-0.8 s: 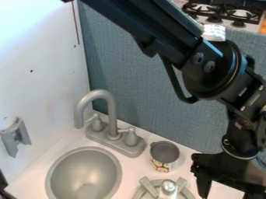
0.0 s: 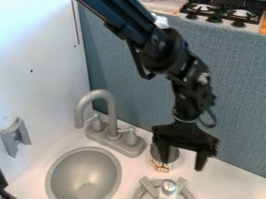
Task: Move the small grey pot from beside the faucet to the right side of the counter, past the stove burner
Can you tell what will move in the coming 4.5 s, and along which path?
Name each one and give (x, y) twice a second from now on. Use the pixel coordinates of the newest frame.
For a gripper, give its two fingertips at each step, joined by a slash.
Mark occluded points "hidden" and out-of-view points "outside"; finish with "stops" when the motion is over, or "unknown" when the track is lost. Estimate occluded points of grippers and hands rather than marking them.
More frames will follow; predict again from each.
small grey pot with patterned side: (165, 157) (165, 157) (165, 157) (165, 157) (170, 157) (191, 161) (226, 181) (240, 190) stops
black robot gripper: (165, 163)/(198, 170) (147, 155)/(175, 160) (139, 150)/(163, 154) (138, 154)/(161, 159) (146, 155)/(167, 159) (170, 160)/(188, 165) (204, 181)/(226, 187) (216, 182)/(239, 189) (215, 162)/(241, 172) (207, 179)/(239, 197)

